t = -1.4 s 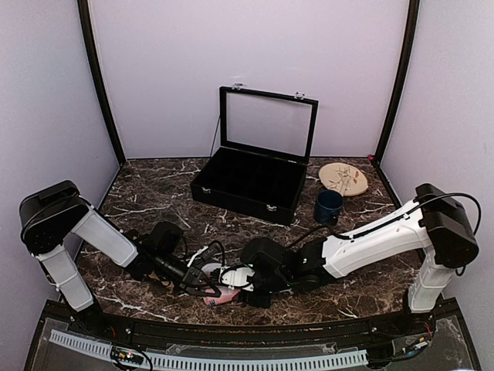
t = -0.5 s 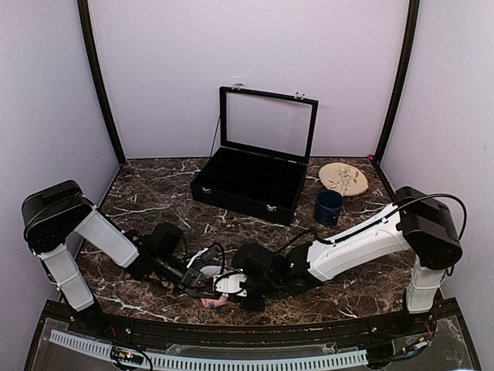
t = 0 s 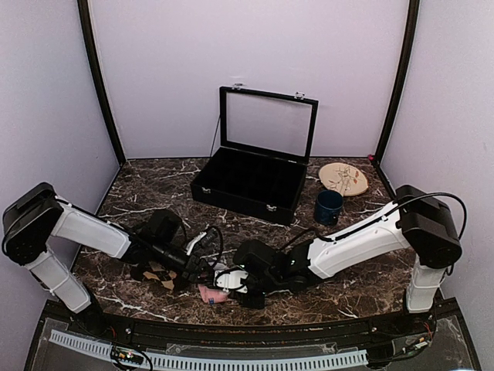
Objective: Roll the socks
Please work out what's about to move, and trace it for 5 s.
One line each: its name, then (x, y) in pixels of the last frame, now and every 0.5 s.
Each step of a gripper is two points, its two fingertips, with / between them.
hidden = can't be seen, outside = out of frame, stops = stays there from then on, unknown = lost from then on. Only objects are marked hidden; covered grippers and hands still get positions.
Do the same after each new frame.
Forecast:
pink patterned sock: (215, 288) (217, 285) (219, 282) (220, 280) (222, 281) (223, 283) (225, 284) (226, 284) (224, 283) (223, 284) (225, 290)
robot's left gripper: (215, 278)/(220, 280) (198, 250)/(206, 253) (189, 253)/(197, 258) (201, 265)/(207, 275) (216, 280)/(221, 294) (216, 281)/(221, 295) (219, 285)/(223, 297) (224, 291)/(225, 294) (220, 286)/(221, 289) (220, 287)/(222, 289) (222, 293)/(223, 294)
robot's right gripper: (231, 297)/(231, 295) (231, 296)/(232, 294) (229, 292)/(230, 290) (230, 292)/(231, 291) (231, 293)/(232, 292) (231, 294)/(232, 293) (233, 295)/(233, 294) (234, 295)/(236, 293) (239, 291)/(243, 286) (249, 280)/(254, 273) (248, 300)/(251, 287)

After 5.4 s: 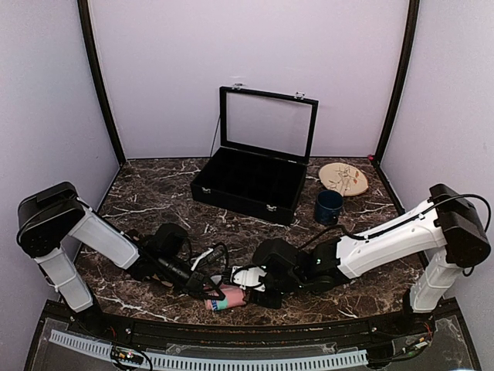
pink patterned sock: (225, 295) (223, 297) (222, 298) (220, 298) (217, 294) (215, 291) (213, 288) (215, 286) (218, 285) (220, 288) (222, 290)
robot's left gripper: (222, 297)/(223, 298) (222, 298)/(222, 298) (221, 299)/(222, 300) (221, 300)/(221, 300) (216, 288)/(220, 292) (207, 273)/(215, 278) (190, 253)/(199, 258) (183, 250)/(193, 258) (197, 267)/(207, 282) (216, 277)/(223, 297) (219, 279)/(224, 299)
robot's right gripper: (244, 300)/(247, 284) (235, 307)/(236, 289) (234, 311)/(235, 294) (232, 304)/(232, 301) (230, 300)/(231, 298) (227, 297)/(228, 294) (226, 296)/(226, 294) (226, 293)/(227, 291) stops

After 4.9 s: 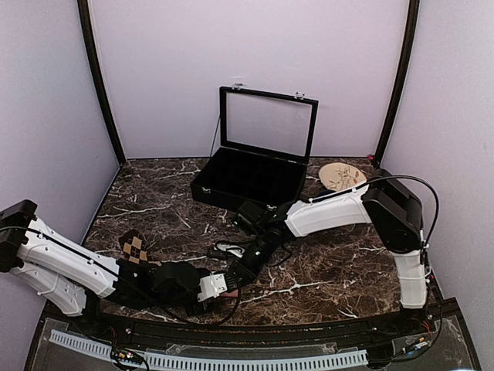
pink patterned sock: (222, 290) (226, 292) (231, 294) (235, 294) (240, 293) (244, 288) (248, 285) (253, 285) (250, 286) (239, 287) (229, 266)
robot's left gripper: (218, 279)/(224, 299) (222, 278)/(228, 297) (226, 281)/(231, 300) (233, 282)/(237, 300) (239, 286)/(242, 299) (241, 286)/(245, 296) (246, 287)/(249, 297) (252, 288)/(255, 296) (251, 287)/(253, 293) (239, 287)/(242, 291) (229, 259)/(232, 262)
robot's right gripper: (228, 291)/(229, 290) (230, 292)/(231, 291) (235, 296)/(236, 295) (241, 295)/(242, 295) (245, 294)/(246, 294) (247, 292)/(251, 291) (257, 292)/(264, 290) (267, 282)/(275, 280) (275, 272)/(285, 271) (276, 264)/(285, 263) (276, 261)/(286, 260)

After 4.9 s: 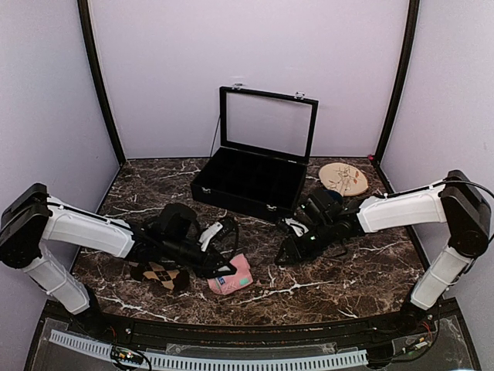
pink patterned sock: (230, 275) (222, 200) (230, 169) (238, 165) (241, 176) (241, 184) (237, 184) (237, 183) (236, 184) stops
robot's left gripper: (232, 268)/(234, 270) (218, 193)/(222, 195) (224, 146)/(228, 148) (235, 163)/(238, 167) (240, 175)/(242, 180) (238, 178)/(239, 183) (231, 175)/(233, 180) (230, 177)/(231, 182) (234, 184)/(235, 189) (235, 185)/(237, 189) (234, 188)/(236, 192)
robot's right gripper: (276, 262)/(286, 261) (276, 250)/(286, 249) (277, 235)/(287, 234) (277, 225)/(287, 225) (281, 221)/(291, 221) (283, 219)/(293, 219) (284, 219)/(294, 219) (284, 218)/(294, 219) (285, 219)/(294, 219) (285, 219)/(294, 219) (281, 220)/(290, 221)

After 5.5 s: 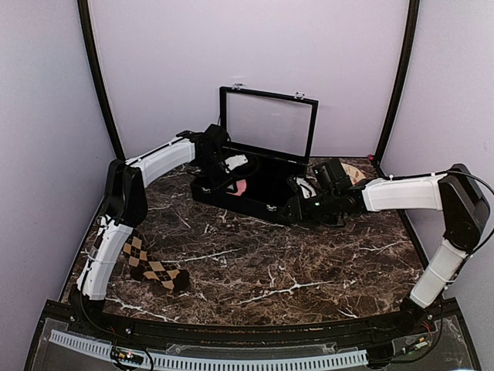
robot's left gripper: (234, 191)/(236, 194) (234, 192)/(237, 196) (230, 186)/(240, 197) (228, 185)/(239, 196) (227, 183)/(237, 194) (225, 176)/(235, 187) (228, 177)/(233, 183) (230, 183)/(235, 189) (233, 190)/(234, 190) (234, 193)/(234, 194) (233, 192)/(235, 195)

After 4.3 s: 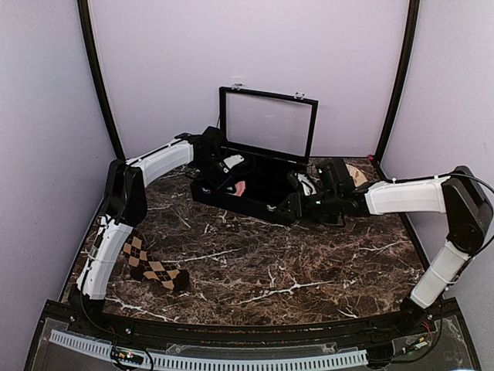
brown argyle sock: (151, 264) (151, 264) (151, 264) (151, 264) (151, 264) (151, 264) (151, 264) (151, 264) (151, 264) (169, 262) (205, 263)
robot's left gripper: (234, 192)/(234, 193) (234, 194)/(234, 194) (231, 187)/(239, 194) (234, 181)/(241, 187) (224, 174)/(232, 180) (180, 193)/(192, 197) (151, 207)/(165, 206) (141, 213)/(154, 210) (137, 212)/(150, 208) (138, 216)/(151, 212) (157, 234)/(172, 233)
robot's right gripper: (276, 212)/(284, 213) (274, 214)/(283, 215) (274, 212)/(283, 214) (275, 210)/(284, 211) (275, 206)/(283, 207) (245, 225)/(254, 222) (191, 271)/(200, 263) (175, 281)/(184, 272) (178, 278)/(181, 275) (204, 272)/(204, 272) (242, 274)/(242, 274)

